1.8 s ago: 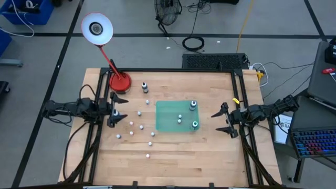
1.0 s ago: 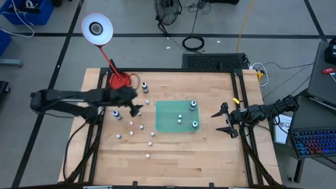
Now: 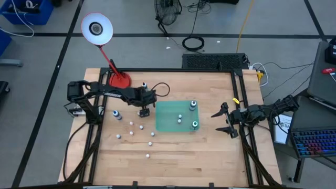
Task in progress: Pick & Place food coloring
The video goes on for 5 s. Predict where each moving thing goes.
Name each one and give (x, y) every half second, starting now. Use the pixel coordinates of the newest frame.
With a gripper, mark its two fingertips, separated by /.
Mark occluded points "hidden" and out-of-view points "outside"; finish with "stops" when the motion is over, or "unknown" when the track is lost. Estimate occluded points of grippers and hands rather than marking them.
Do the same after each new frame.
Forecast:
robot's left gripper: (146, 97)/(148, 108) (148, 99)/(150, 108) (149, 102)/(149, 106) (153, 100)/(153, 103) (171, 111)/(170, 113) (177, 114)/(177, 116) (176, 114)/(175, 117) (176, 114)/(174, 119) (170, 105)/(170, 112) (139, 107)/(143, 112) (140, 109)/(144, 113)

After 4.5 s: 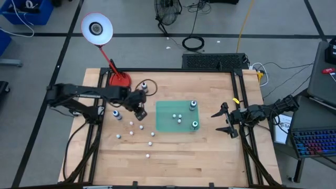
robot's left gripper: (139, 107)/(143, 112) (140, 109)/(144, 113) (137, 110)/(141, 115) (137, 111)/(141, 116) (138, 112)/(139, 114) (150, 113)/(151, 115) (172, 121)/(172, 124) (172, 118)/(173, 120) (173, 121)/(174, 124) (173, 114)/(175, 123) (152, 116)/(154, 126)

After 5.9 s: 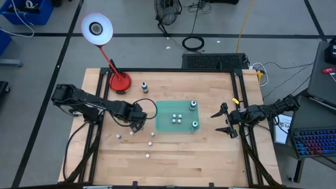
robot's left gripper: (130, 115)/(135, 121) (128, 117)/(133, 124) (129, 119)/(134, 125) (131, 121)/(132, 123) (143, 114)/(144, 116) (166, 112)/(167, 114) (169, 121)/(169, 123) (172, 123)/(172, 125) (171, 124)/(171, 125) (171, 122)/(172, 127) (169, 119)/(170, 127)

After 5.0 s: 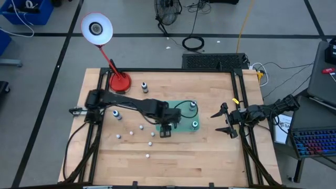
robot's left gripper: (169, 119)/(170, 127) (148, 121)/(150, 129) (120, 126)/(125, 132) (114, 132)/(119, 138) (115, 132)/(120, 138) (116, 132)/(120, 138) (119, 136)/(120, 137) (153, 123)/(153, 126) (167, 98)/(167, 100) (173, 107)/(173, 109) (175, 110)/(175, 112)

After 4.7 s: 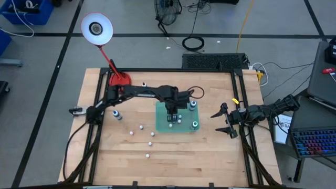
robot's left gripper: (173, 110)/(173, 112) (175, 109)/(175, 114) (173, 107)/(173, 114) (158, 111)/(158, 119) (148, 120)/(148, 127) (140, 122)/(141, 128) (142, 123)/(143, 128) (142, 124)/(143, 129) stops

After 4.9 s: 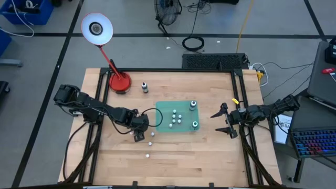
robot's left gripper: (143, 125)/(144, 129) (143, 126)/(143, 128) (160, 114)/(160, 116) (170, 119)/(170, 121) (170, 119)/(170, 122) (170, 116)/(170, 123) (151, 116)/(152, 123) (134, 132)/(135, 139) (130, 128)/(131, 134) (131, 132)/(131, 136) (135, 131)/(135, 133)

